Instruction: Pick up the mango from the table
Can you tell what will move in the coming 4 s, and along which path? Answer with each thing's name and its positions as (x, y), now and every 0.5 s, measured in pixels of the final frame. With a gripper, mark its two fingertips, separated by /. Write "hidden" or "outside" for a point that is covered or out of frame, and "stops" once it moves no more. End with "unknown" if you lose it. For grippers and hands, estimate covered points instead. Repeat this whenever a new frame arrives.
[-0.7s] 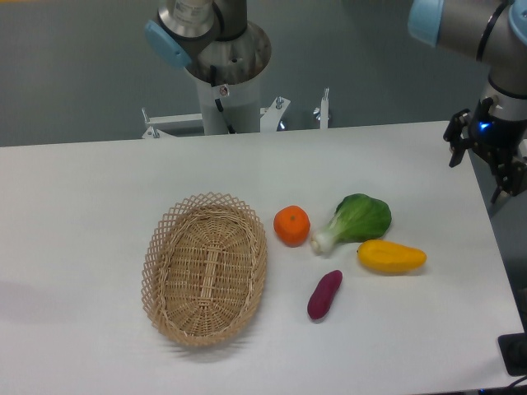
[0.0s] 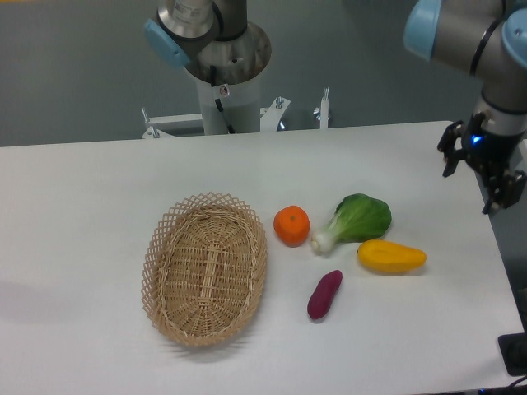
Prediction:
yellow mango: (391, 257) (391, 257) (391, 257) (391, 257) (391, 258) (393, 263) (397, 268) (388, 264) (388, 239)
gripper: (487, 207)/(450, 175) (455, 242)/(425, 207) (431, 264)/(405, 229) (406, 271)/(384, 236) (401, 274)/(380, 239) (397, 268)/(386, 251) (410, 275)/(396, 259) (403, 276)/(383, 260) (409, 238)/(386, 222)

